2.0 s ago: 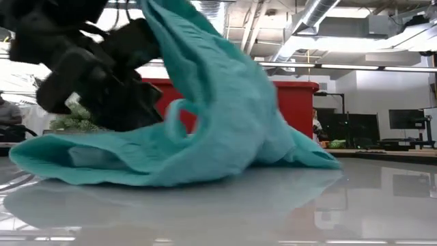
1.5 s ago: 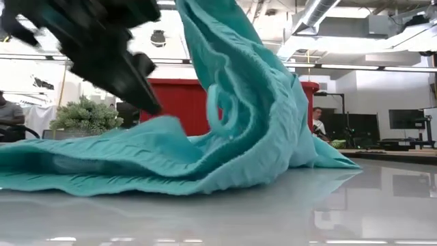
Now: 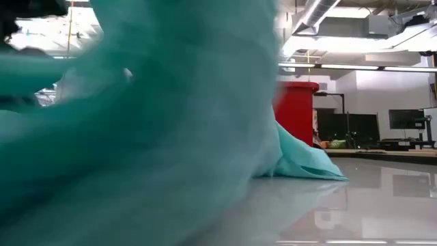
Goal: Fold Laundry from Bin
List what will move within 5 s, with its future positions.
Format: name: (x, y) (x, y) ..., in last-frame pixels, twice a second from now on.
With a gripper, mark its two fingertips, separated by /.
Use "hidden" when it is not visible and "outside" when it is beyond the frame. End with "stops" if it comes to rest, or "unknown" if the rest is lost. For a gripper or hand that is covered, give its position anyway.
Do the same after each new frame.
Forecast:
turquoise shorts: (154, 126) (146, 122) (143, 120) (159, 122) (162, 124) (153, 125) (143, 126) stops
robot's left gripper: (29, 127)/(15, 124) (16, 186)/outside (64, 177)/(52, 180) (99, 152)/(90, 154) (34, 53)/(22, 46) (30, 50)/(18, 44) (30, 50)/(17, 44) (32, 37)/(19, 30) (47, 30)/(35, 25) (51, 28)/(40, 23) (51, 23)/(39, 17)
robot's right gripper: outside outside outside outside outside outside outside (198, 32)/(179, 58) (354, 139)/(320, 128) (337, 199)/(319, 169) (336, 176)/(336, 175)

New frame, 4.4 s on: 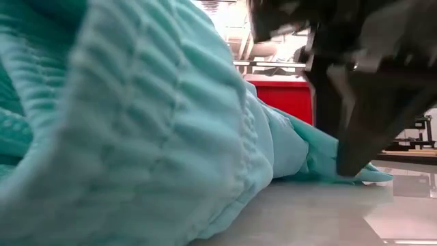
turquoise shorts: (140, 126) (140, 126) (136, 125) (128, 123) (121, 124) (115, 126) (113, 130) stops
robot's left gripper: (51, 28)/(40, 23) (51, 23)/(39, 17) (47, 24)/(34, 17) (25, 13)/(8, 4) outside outside outside outside outside outside outside
robot's right gripper: (340, 190)/(318, 161) (341, 186)/(340, 184) (283, 98)/(283, 97) (209, 75)/(209, 74) (162, 69)/(162, 69) (139, 59)/(139, 59) (137, 62)/(137, 62) (136, 55)/(135, 61) (140, 44)/(142, 53) (193, 12)/(189, 34) outside/(206, 11)

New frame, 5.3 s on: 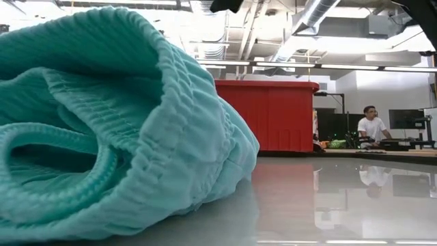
turquoise shorts: (113, 130) (149, 129) (186, 127) (209, 126) (212, 126) (215, 126) (215, 126) (215, 126) (215, 126) (215, 126) (203, 134)
robot's left gripper: outside outside outside outside outside outside (61, 26)/(28, 31) (62, 123)/(30, 128) (51, 131)/(15, 135) (44, 134)/(4, 138) (21, 141)/outside
robot's right gripper: outside/(212, 13) outside/(214, 14) outside/(216, 15) outside/(214, 7) outside/(212, 2) (222, 4)/(214, 29) (210, 79)/(207, 89) (203, 120)/(201, 127) (199, 134)/(199, 137) (199, 135)/(199, 135) (191, 112)/(191, 113)

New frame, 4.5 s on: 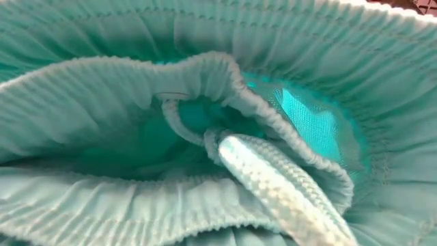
turquoise shorts: (215, 126) (203, 134) (198, 137) (198, 137) (200, 140) (205, 149) (244, 155) (283, 161) (268, 156) (252, 151) (249, 150)
robot's left gripper: (44, 134)/(4, 138) (21, 141)/outside (15, 135)/outside (46, 90)/outside (71, 82)/(49, 83) (74, 102)/(62, 109) (77, 88)/(66, 91) (97, 83)/(91, 89) (126, 80)/(118, 90) (171, 115)/(160, 124) (183, 139)/(171, 147)
robot's right gripper: (199, 135)/(199, 135) (191, 112)/(191, 113) (187, 97)/(191, 105) (162, 14)/(154, 44) outside/(38, 63) outside/(26, 122) outside/(192, 230) (317, 232)/(284, 197) outside/(246, 35) outside outside

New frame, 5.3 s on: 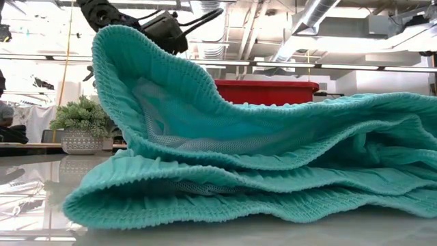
turquoise shorts: (249, 150) (249, 150) (252, 153) (260, 161) (281, 166) (290, 163) (287, 161) (284, 164) (277, 167) (262, 167) (260, 165)
robot's left gripper: (183, 144)/(178, 147) (155, 131)/(155, 131) (140, 131)/(138, 132) (141, 131)/(136, 133) (144, 131)/(139, 133) (94, 137)/(88, 138) (160, 80)/(159, 80) (126, 136)/(126, 136) (76, 151)/(76, 151) (123, 70)/(123, 70) (161, 161)/(161, 161)
robot's right gripper: outside outside outside/(207, 48) (105, 100)/(143, 106) (235, 158)/(237, 159) outside outside outside outside outside outside

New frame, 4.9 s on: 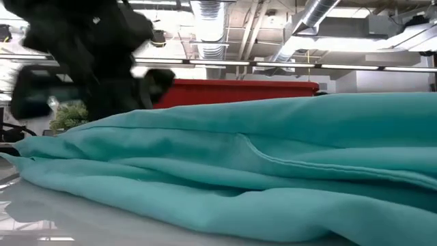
turquoise shorts: (259, 166) (263, 161) (263, 161) (256, 150) (223, 149) (191, 148) (184, 148) (184, 148) (184, 148) (179, 147) (172, 147)
robot's left gripper: (160, 142)/(160, 142) (163, 186)/(163, 186) (160, 190)/(160, 190) (159, 194)/(159, 194) (140, 162)/(140, 162) (118, 145)/(118, 145) (141, 89)/(141, 89) (153, 48)/(146, 39) (164, 64)/(157, 51) (172, 79)/(168, 66) (194, 87)/(192, 75)
robot's right gripper: outside outside outside (383, 193)/(383, 193) (300, 171)/(300, 170) (263, 159)/(263, 157) (320, 116)/(320, 112) (310, 71)/(350, 86) (320, 46)/(350, 57) (299, 109)/(325, 135) (279, 143)/(305, 170)

